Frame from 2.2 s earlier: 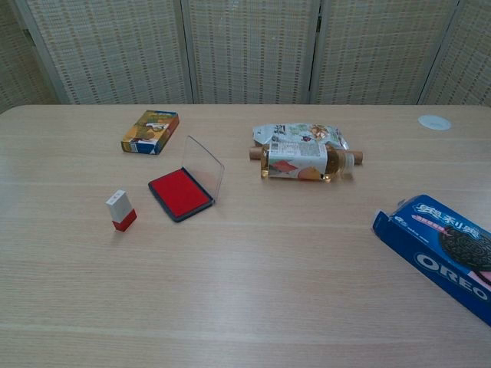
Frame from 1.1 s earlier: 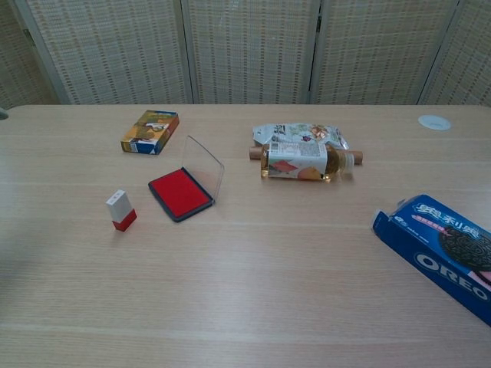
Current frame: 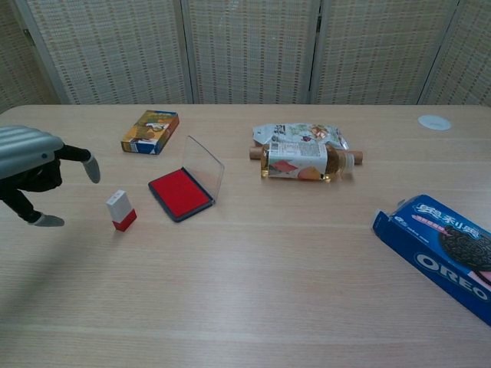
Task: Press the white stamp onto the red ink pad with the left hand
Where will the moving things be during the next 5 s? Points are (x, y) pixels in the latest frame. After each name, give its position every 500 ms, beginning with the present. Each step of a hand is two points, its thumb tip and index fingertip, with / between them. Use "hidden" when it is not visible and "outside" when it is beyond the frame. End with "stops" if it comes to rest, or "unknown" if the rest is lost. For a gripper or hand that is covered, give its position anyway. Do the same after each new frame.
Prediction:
white stamp with red base: (121, 211) (121, 211) (121, 211) (121, 211) (121, 211) (121, 211) (121, 211) (119, 213) (118, 201) (130, 178) (163, 179)
left robot hand: (63, 223)/(97, 182) (88, 213)/(119, 182) (102, 209)/(131, 184) (107, 212)/(136, 188) (105, 211)/(131, 189) (103, 211)/(125, 190) (107, 217)/(126, 196) (109, 218)/(124, 200) (110, 206)/(123, 187) (122, 183)/(134, 164) (155, 182)/(167, 165)

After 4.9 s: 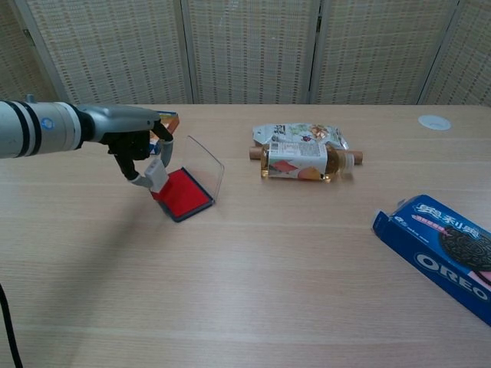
white stamp with red base: (159, 180) (173, 180) (177, 185) (179, 188) (181, 183) (163, 171) (126, 173) (110, 184) (120, 201) (123, 205) (126, 208)
left robot hand: (150, 184)/(163, 166) (165, 182)/(178, 166) (171, 187)/(183, 171) (174, 191)/(185, 176) (175, 187)/(188, 169) (155, 177)/(168, 157) (118, 179)/(129, 159) (103, 189)/(114, 170) (112, 206)/(123, 187) (114, 210)/(128, 189) (104, 205)/(134, 165)

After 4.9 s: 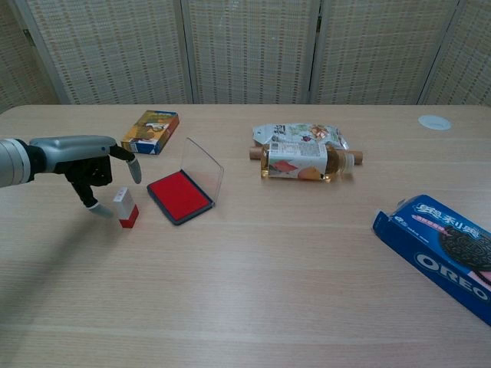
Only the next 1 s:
left robot hand: (112, 215)/(138, 182) (74, 166)/(117, 97) outside

